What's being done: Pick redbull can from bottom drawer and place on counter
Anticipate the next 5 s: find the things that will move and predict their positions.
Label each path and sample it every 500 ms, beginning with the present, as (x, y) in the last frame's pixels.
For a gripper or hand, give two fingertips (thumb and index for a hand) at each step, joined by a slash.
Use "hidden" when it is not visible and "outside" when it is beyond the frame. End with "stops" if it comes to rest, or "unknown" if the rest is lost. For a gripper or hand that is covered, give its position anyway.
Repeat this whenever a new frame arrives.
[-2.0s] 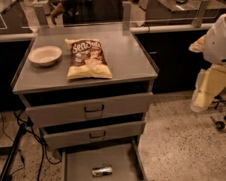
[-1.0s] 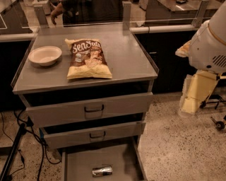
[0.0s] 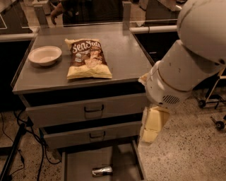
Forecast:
robot gripper: (145, 143)/(139, 80) (131, 150)/(131, 88) (118, 154)/(122, 96) (110, 167)/(114, 111) (108, 173)/(112, 121) (110, 175)/(113, 125) (113, 174)/(113, 127) (109, 176)/(111, 131) (105, 177)/(107, 135) (106, 178)/(109, 137) (109, 177)/(112, 139)

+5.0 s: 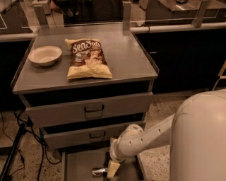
robot gripper: (109, 177)/(112, 139) (111, 178)/(114, 141) (111, 180)/(112, 143) (111, 180)/(113, 145) (112, 180)/(113, 147) (111, 180)/(112, 149) (111, 180)/(112, 151) (109, 180)/(111, 149) (107, 180)/(110, 150) (106, 180)/(108, 151) (105, 180)/(107, 153)

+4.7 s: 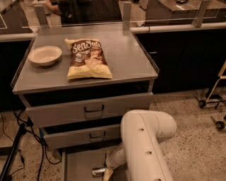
silver redbull can: (102, 171) (102, 171) (102, 171) (102, 172) (102, 172) (101, 173) (103, 170) (108, 167) (114, 165) (116, 165) (121, 162)
robot gripper: (105, 180)/(108, 152) (104, 180)/(106, 154) (104, 180)/(105, 157) (103, 180)/(105, 160) (102, 179)/(104, 163) (101, 178)/(103, 166) (103, 174)/(105, 164) (108, 171)/(110, 161) (115, 170)/(118, 161) (116, 170)/(119, 160) (121, 167)/(125, 157)
human hand: (49, 2)/(46, 4) (54, 15)/(52, 19) (52, 17)/(50, 21) (49, 16)/(46, 17) outside outside outside outside outside outside outside

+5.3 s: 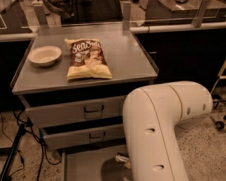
silver redbull can: (125, 159) (128, 158) (130, 156) (133, 151) (138, 145) (137, 142) (139, 137) (140, 129) (141, 124) (138, 125) (137, 122)
robot gripper: (125, 165)/(129, 155) (128, 164)/(132, 154) (130, 162)/(134, 152) (134, 158)/(139, 147) (139, 152)/(144, 141) (139, 150)/(144, 139) (140, 144)/(146, 133) (141, 136)/(147, 125) (141, 132)/(147, 120) (140, 132)/(145, 120) (139, 130)/(145, 117)

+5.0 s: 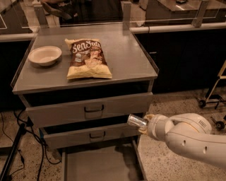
silver redbull can: (137, 122) (138, 117) (138, 115) (143, 109) (147, 103) (153, 95) (161, 82) (156, 79) (143, 71) (135, 65) (136, 60)
robot gripper: (139, 130)/(145, 117) (139, 125)/(145, 112) (140, 123)/(146, 110) (144, 117)/(150, 105) (149, 112)/(155, 99) (154, 104)/(161, 91) (162, 92)/(171, 78) (157, 89)/(165, 75) (144, 80)/(152, 66) (137, 74)/(144, 59) (138, 69)/(145, 55)

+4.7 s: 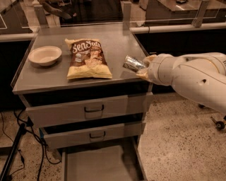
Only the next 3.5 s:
silver redbull can: (135, 65) (137, 57) (135, 52) (130, 49) (127, 53) (127, 58) stops
robot gripper: (137, 74)/(144, 59) (139, 66)/(146, 53) (137, 61)/(143, 48) (132, 58)/(138, 46) (129, 60)/(135, 49) (128, 64)/(134, 52) stops

